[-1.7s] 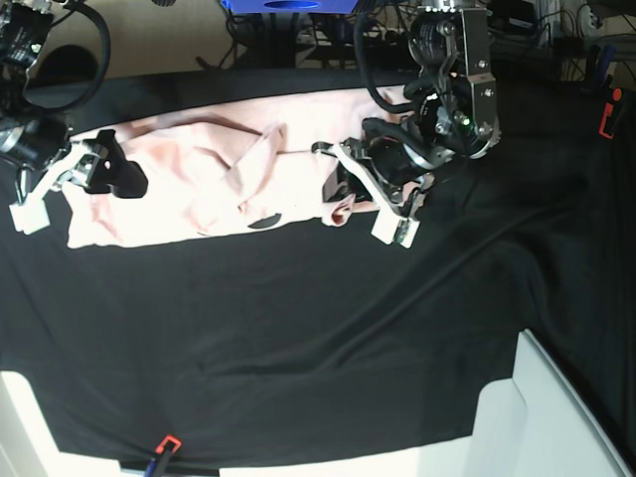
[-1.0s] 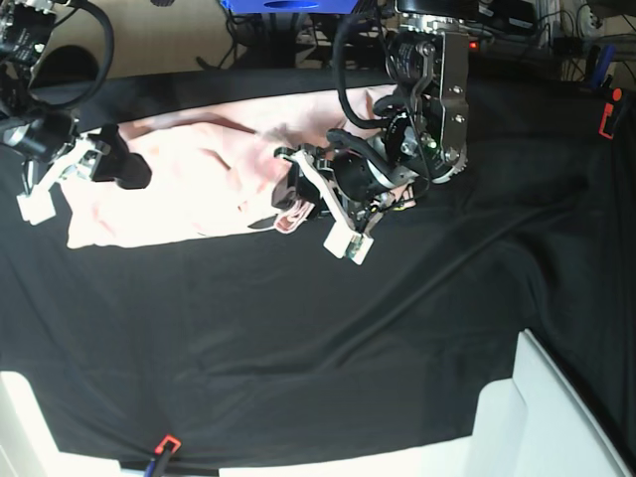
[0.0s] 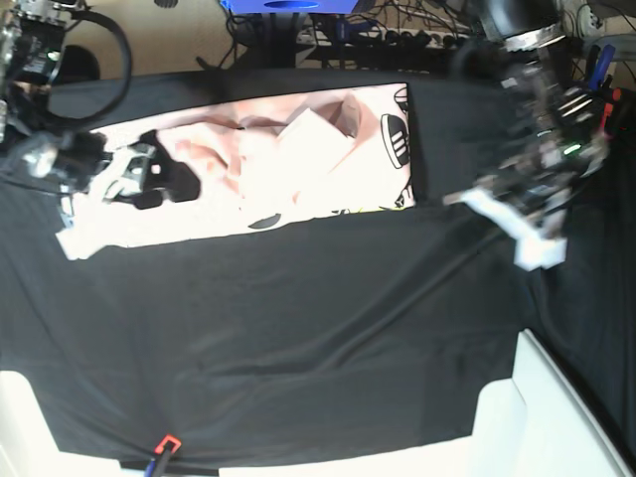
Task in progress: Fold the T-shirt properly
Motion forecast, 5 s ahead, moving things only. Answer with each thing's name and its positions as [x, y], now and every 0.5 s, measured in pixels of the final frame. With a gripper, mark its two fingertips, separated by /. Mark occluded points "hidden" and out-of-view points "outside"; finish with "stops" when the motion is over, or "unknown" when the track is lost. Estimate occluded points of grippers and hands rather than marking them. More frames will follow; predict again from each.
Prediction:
robot's left gripper: [482, 223]/[482, 223] [620, 134]/[619, 134] [601, 102]/[600, 102] [596, 102]/[595, 102] [595, 102]/[594, 102] [595, 101]/[594, 101] [591, 101]/[590, 101] stops
robot's right gripper: [196, 189]/[165, 195] [252, 174]/[214, 192] [256, 175]/[220, 198] [276, 177]/[241, 204] [274, 177]/[262, 186] [263, 202]/[258, 207] [270, 201]/[265, 206] [263, 180]/[226, 208] [264, 124]/[226, 149] [308, 83]/[271, 104] [274, 115]/[234, 128]

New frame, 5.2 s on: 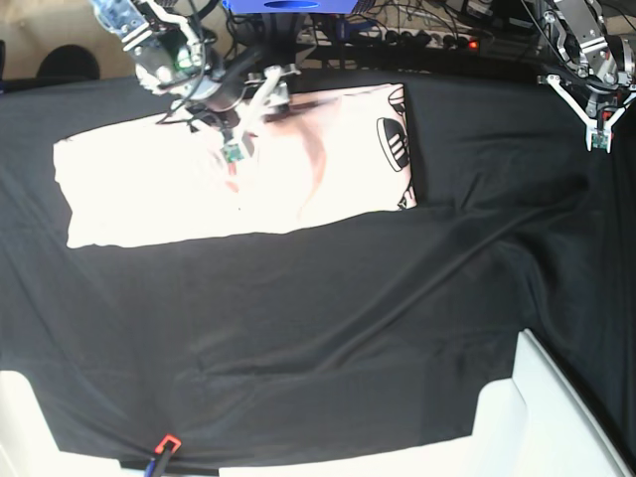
robot's left gripper: [588, 99]/[588, 99] [588, 98]/[587, 98] [588, 98]/[587, 98] [588, 98]/[587, 98] [587, 98]/[587, 98] [587, 99]/[586, 99] [587, 105]/[586, 105] [586, 108]/[585, 107] [569, 124]/[568, 124] [570, 121]/[569, 121] [570, 116]/[569, 116]
robot's right gripper: [284, 105]/[243, 117] [282, 114]/[251, 123] [272, 118]/[270, 118] [245, 126]/[242, 126] [249, 120]/[246, 120] [280, 133]/[222, 150] [276, 138]/[223, 152] [271, 152]/[216, 162] [176, 205]/[168, 206] [77, 217]/[29, 225] [72, 201]/[32, 191]

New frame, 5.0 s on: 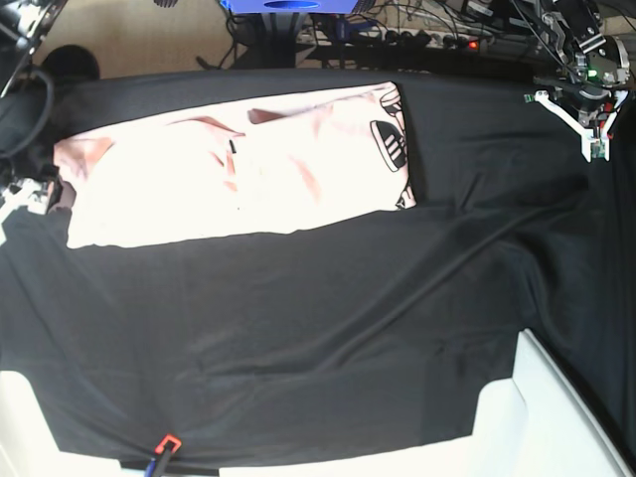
pale pink printed T-shirt: [236, 167] [236, 167] [236, 167] [237, 167] [237, 167] [237, 167] [240, 166] [237, 166] [239, 166] [234, 167] [190, 178]
robot's left gripper: [570, 116]/[569, 116] [577, 110]/[576, 110] [577, 110]/[577, 110] [580, 107]/[579, 107] [585, 107]/[584, 107] [584, 106]/[584, 106] [582, 102]/[581, 102] [584, 97]/[584, 97] stops
robot's right gripper: [72, 201]/[32, 191] [77, 226]/[50, 208] [66, 204]/[40, 182] [118, 200]/[88, 183] [102, 191]/[76, 173] [97, 188]/[73, 172] [123, 186]/[95, 172] [110, 188]/[78, 174] [139, 188]/[107, 178] [123, 171]/[121, 170] [64, 205]/[61, 205]

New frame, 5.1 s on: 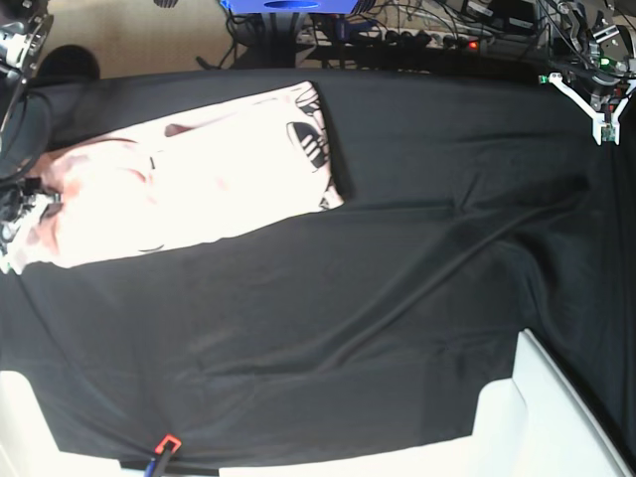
pale pink printed T-shirt: [179, 181] [182, 180] [191, 179] [205, 178] [219, 176] [230, 175] [240, 173] [254, 173] [265, 171] [265, 164] [266, 164]
robot's left gripper: [582, 96]/[582, 96] [581, 96]/[580, 96] [575, 95]/[575, 95] [576, 95]/[575, 95] [576, 95]/[575, 95] [576, 97]/[575, 97] [576, 98]/[576, 98] [576, 97]/[575, 97] [572, 91]/[571, 91] [572, 91]/[571, 91] [557, 110]/[557, 110]
robot's right gripper: [58, 202]/[55, 202] [48, 219]/[44, 221] [85, 215]/[82, 217] [134, 209]/[130, 212] [196, 200]/[192, 202] [240, 175]/[235, 177] [274, 154]/[269, 156] [313, 152]/[274, 163] [356, 158]/[284, 177] [297, 196]/[220, 205] [220, 153]/[182, 154]

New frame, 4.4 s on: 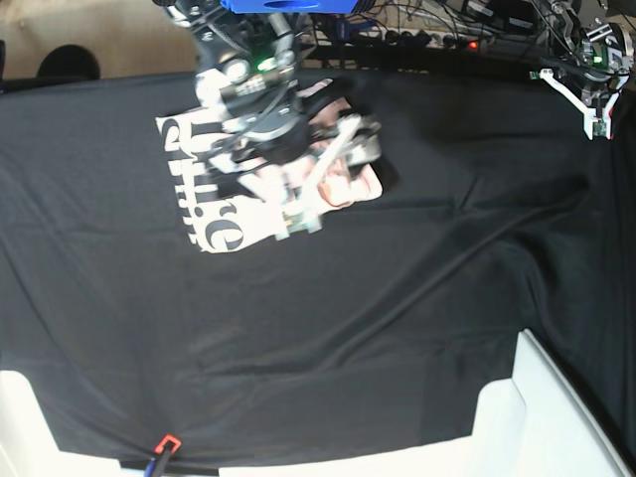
robot's left gripper: [572, 91]/[571, 91] [570, 103]/[569, 104] [532, 129]/[531, 129] [526, 132]/[525, 132] [504, 140]/[460, 136] [512, 129]/[477, 124] [514, 128]/[480, 122] [516, 128]/[481, 122] [552, 128]/[517, 125] stops
robot's right gripper: [344, 175]/[267, 191] [231, 165]/[171, 167] [198, 127]/[149, 126] [166, 114]/[118, 116] [168, 119]/[119, 122] [210, 104]/[165, 104] [190, 118]/[164, 105] [211, 106]/[188, 90] [223, 114]/[201, 100] [230, 121]/[208, 110] [196, 131]/[176, 118]

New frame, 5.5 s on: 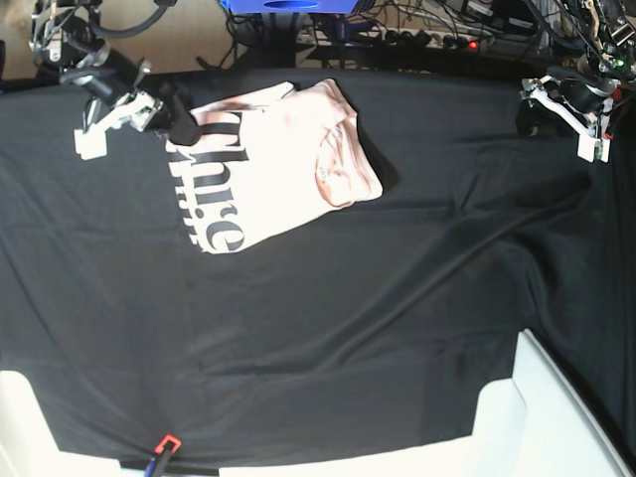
robot's left gripper: [553, 128]/[519, 125] [553, 128]/[519, 125] [553, 127]/[519, 125] [553, 127]/[519, 125] [531, 128]/[496, 126] [460, 149]/[429, 148] [447, 156]/[412, 155] [417, 156]/[381, 153] [428, 164]/[401, 164] [381, 146]/[355, 143] [352, 145]/[324, 147]
robot's right gripper: [194, 137]/[178, 127] [189, 134]/[188, 133] [157, 124]/[157, 124] [165, 125]/[162, 123] [154, 124]/[135, 112] [148, 111]/[125, 99] [145, 111]/[120, 100] [145, 111]/[120, 100] [148, 103]/[126, 90] [143, 110]/[121, 96] [143, 109]/[120, 96]

